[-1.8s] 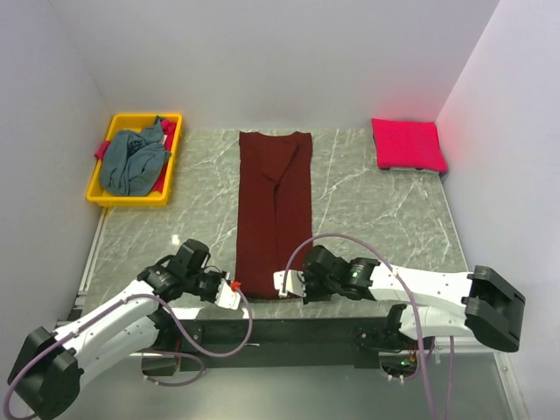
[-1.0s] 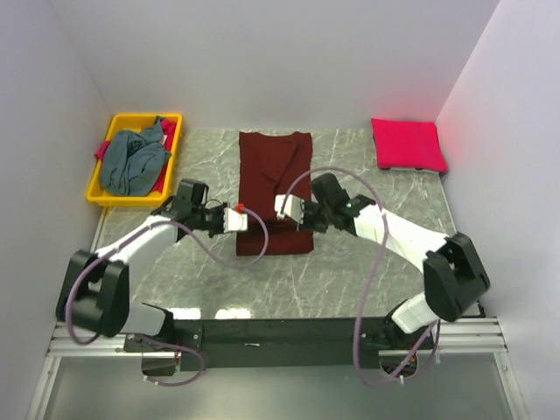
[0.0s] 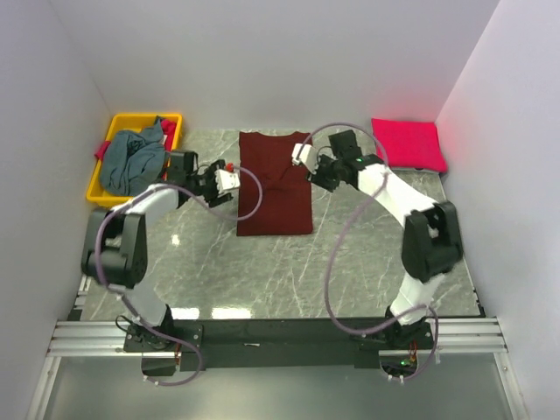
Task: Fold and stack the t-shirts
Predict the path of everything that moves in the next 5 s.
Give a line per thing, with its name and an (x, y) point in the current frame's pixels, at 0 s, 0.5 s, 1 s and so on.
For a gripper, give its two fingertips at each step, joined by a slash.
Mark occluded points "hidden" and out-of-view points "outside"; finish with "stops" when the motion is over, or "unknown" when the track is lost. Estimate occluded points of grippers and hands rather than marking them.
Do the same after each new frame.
dark red t-shirt: (275, 185) (275, 185) (275, 184) (275, 184) (279, 216) (277, 220) (277, 218) (273, 251) (273, 260) stops
robot's left gripper: (230, 177)/(234, 197) (238, 219)/(238, 238) (242, 226)/(241, 234) (240, 227)/(240, 227) (237, 249)/(237, 249) (236, 230)/(236, 230) (247, 200)/(247, 200) (238, 243)/(238, 243) (241, 227)/(245, 241) (267, 231)/(267, 246) (275, 237)/(275, 247)
robot's right gripper: (316, 184)/(319, 175) (304, 238)/(305, 227) (302, 233)/(302, 228) (303, 224)/(303, 224) (311, 250)/(311, 250) (312, 233)/(312, 233) (308, 215)/(308, 215) (304, 243)/(304, 243) (300, 228)/(304, 221) (279, 229)/(281, 228) (272, 231)/(274, 232)

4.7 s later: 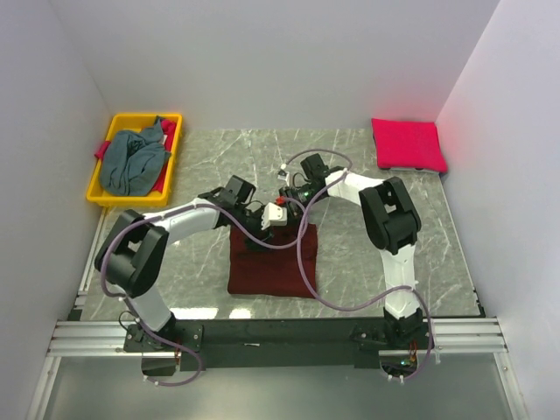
robot's left gripper: (271, 235)/(271, 249) (276, 245)/(275, 249) (275, 247)/(275, 247) (275, 232)/(275, 232) (276, 218)/(276, 218) (270, 226)/(270, 226) (270, 228)/(270, 228) (249, 173)/(254, 184) (229, 220)/(237, 222) (231, 227)/(239, 227) (234, 225)/(239, 225)
robot's right gripper: (274, 228)/(276, 228) (272, 235)/(273, 235) (271, 236)/(272, 236) (271, 237)/(272, 237) (271, 237)/(272, 238) (272, 234)/(274, 234) (272, 214)/(280, 213) (311, 189)/(321, 189) (312, 224)/(318, 226) (304, 227)/(309, 229) (303, 224)/(307, 225)

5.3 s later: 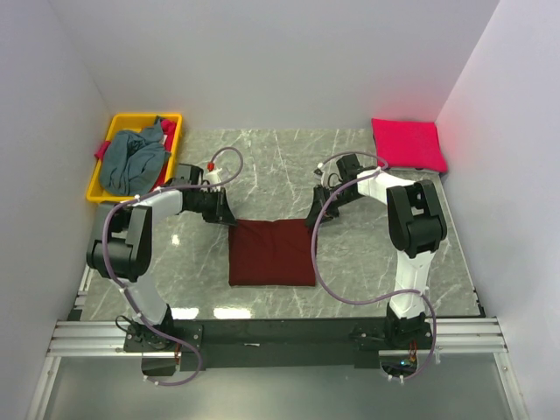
dark red t-shirt: (272, 253) (273, 244) (273, 241) (273, 241) (272, 239) (272, 236) (273, 234) (271, 229) (269, 225) stops
robot's left gripper: (237, 223)/(237, 223) (233, 215)/(233, 215) (227, 212)/(233, 212) (233, 226)/(241, 226) (237, 228)/(237, 228) (229, 222)/(231, 222) (230, 233)/(236, 232) (233, 229)/(233, 229) (238, 218)/(239, 218) (263, 248)/(263, 248) (256, 246)/(257, 245)
robot's right gripper: (305, 225)/(305, 225) (311, 214)/(311, 214) (308, 206)/(313, 207) (307, 221)/(312, 222) (308, 227)/(308, 227) (309, 220)/(310, 220) (307, 235)/(313, 237) (307, 231)/(307, 231) (302, 207)/(307, 208) (269, 250)/(270, 251) (282, 245)/(282, 246)

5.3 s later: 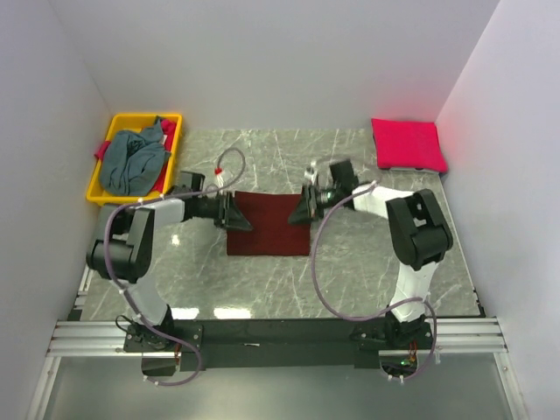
dark red t-shirt: (269, 224) (269, 224) (269, 220) (269, 220) (269, 220) (269, 219) (268, 218) (268, 218) (268, 217) (271, 214) (315, 173)
robot's left gripper: (251, 229)/(252, 228) (253, 205)/(254, 204) (244, 195)/(248, 192) (262, 198)/(270, 212) (295, 246)/(295, 260) (301, 243)/(301, 244) (302, 233)/(302, 233) (300, 231)/(300, 231) (301, 230)/(301, 230) (298, 223)/(300, 232) (253, 208)/(268, 230)
robot's right gripper: (287, 222)/(288, 223) (286, 203)/(287, 204) (292, 179)/(298, 185) (319, 174)/(331, 178) (337, 198)/(352, 212) (329, 204)/(339, 218) (315, 203)/(321, 218) (304, 209)/(307, 218) (297, 202)/(300, 209) (295, 199)/(295, 199) (331, 150)/(331, 150)

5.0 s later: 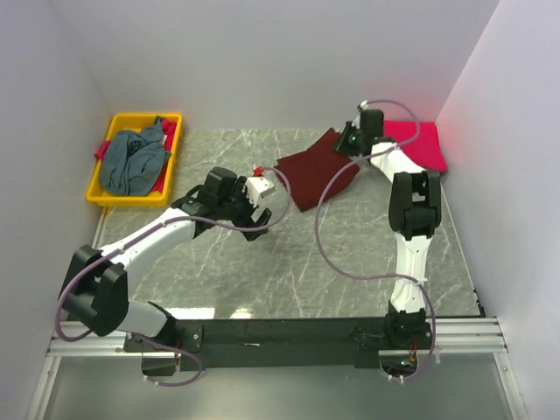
dark red t-shirt: (318, 170) (358, 145) (369, 138) (387, 116) (394, 112) (403, 114) (408, 123) (407, 133) (408, 140) stops
robot's left gripper: (253, 208)/(268, 230) (238, 220)/(256, 239) (238, 223)/(255, 242) (237, 225)/(254, 243) (237, 225)/(254, 244) (238, 227)/(255, 246) (239, 232)/(255, 250) (239, 233)/(255, 251) (239, 231)/(255, 249) (223, 203)/(243, 213) (199, 202)/(220, 204)
robot's right gripper: (331, 149)/(331, 149) (367, 121)/(367, 121) (378, 114)/(378, 114) (389, 91)/(389, 91) (392, 88)/(392, 88) (411, 90)/(411, 90) (418, 97)/(418, 97) (416, 104)/(418, 104) (415, 102)/(435, 97) (394, 105)/(419, 102) (355, 195)/(377, 192)

